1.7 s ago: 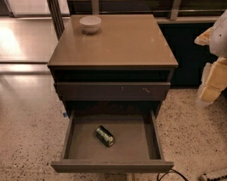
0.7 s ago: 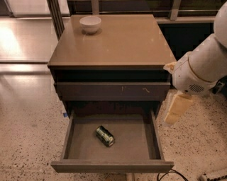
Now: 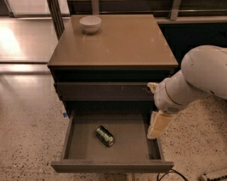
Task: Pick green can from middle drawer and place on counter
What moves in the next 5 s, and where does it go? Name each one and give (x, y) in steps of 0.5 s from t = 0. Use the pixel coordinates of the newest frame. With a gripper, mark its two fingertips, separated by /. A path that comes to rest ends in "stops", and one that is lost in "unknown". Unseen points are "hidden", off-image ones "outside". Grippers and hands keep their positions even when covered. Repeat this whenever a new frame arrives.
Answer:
robot gripper: (148, 84)/(150, 138) (145, 87)/(149, 139) (144, 92)/(147, 141) (142, 97)/(143, 142) (136, 101)/(134, 141) (132, 102)/(132, 141) (129, 103)/(130, 141) (121, 106)/(126, 143) (117, 109)/(122, 144) (113, 111)/(118, 144) (113, 111)/(118, 145)

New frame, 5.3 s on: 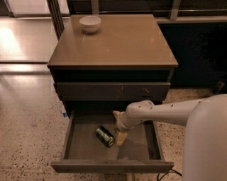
green can: (105, 136) (105, 136) (105, 136) (105, 136) (105, 136) (104, 136) (101, 135) (100, 135) (100, 135) (101, 136) (101, 134)
robot gripper: (113, 112)/(118, 145) (110, 116)/(116, 147) (109, 117)/(115, 148) (108, 118)/(113, 148) (105, 120)/(109, 151) (103, 122)/(106, 151) (103, 126)/(105, 146) (103, 127)/(104, 145) (103, 127)/(104, 144) stops

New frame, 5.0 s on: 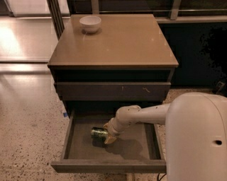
green can: (101, 134) (100, 130) (97, 126) (97, 123) (95, 113) (93, 98) (94, 92) (90, 75) (86, 57) (94, 35) (106, 22)
robot gripper: (104, 126)/(106, 144) (103, 123)/(107, 141) (100, 118)/(105, 136) (100, 114)/(105, 132) (97, 105)/(103, 123) (95, 89)/(102, 108) (96, 83)/(103, 102) (91, 65)/(100, 86) (87, 45)/(98, 68) (94, 24)/(105, 46) (106, 12)/(115, 34)

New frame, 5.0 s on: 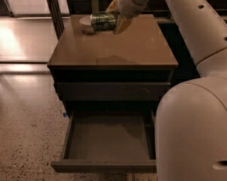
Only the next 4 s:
green can: (106, 22) (108, 21) (109, 24) (107, 32) (105, 40) (104, 43) (106, 48) stops
robot gripper: (106, 12)/(115, 34) (108, 11)/(116, 33) (110, 14)/(116, 35) (108, 23)/(115, 43) (106, 32)/(112, 50) (105, 35)/(112, 53) (107, 40)/(114, 58) stops

